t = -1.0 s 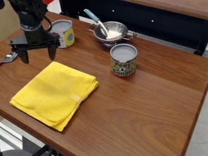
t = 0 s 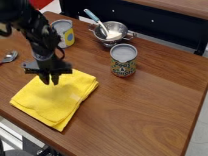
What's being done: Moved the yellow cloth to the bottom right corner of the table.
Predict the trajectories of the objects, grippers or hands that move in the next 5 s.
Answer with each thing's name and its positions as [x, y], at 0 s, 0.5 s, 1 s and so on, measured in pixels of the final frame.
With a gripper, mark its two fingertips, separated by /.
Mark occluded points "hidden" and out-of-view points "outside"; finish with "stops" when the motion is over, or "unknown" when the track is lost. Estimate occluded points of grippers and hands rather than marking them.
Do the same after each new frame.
yellow cloth: [55, 95] [55, 95] [55, 95] [57, 96] [61, 98] [72, 104] [83, 108] [86, 109] [88, 110] stops
black robot gripper: [47, 85]/[56, 85] [49, 83]/[53, 84] [47, 84]/[50, 85] [50, 88]/[53, 89] [55, 92]/[58, 93] [65, 99]/[69, 100] [78, 104]/[82, 103] [84, 104]/[87, 102] [87, 103]/[90, 101] [89, 100]/[92, 98] [84, 96]/[93, 90]

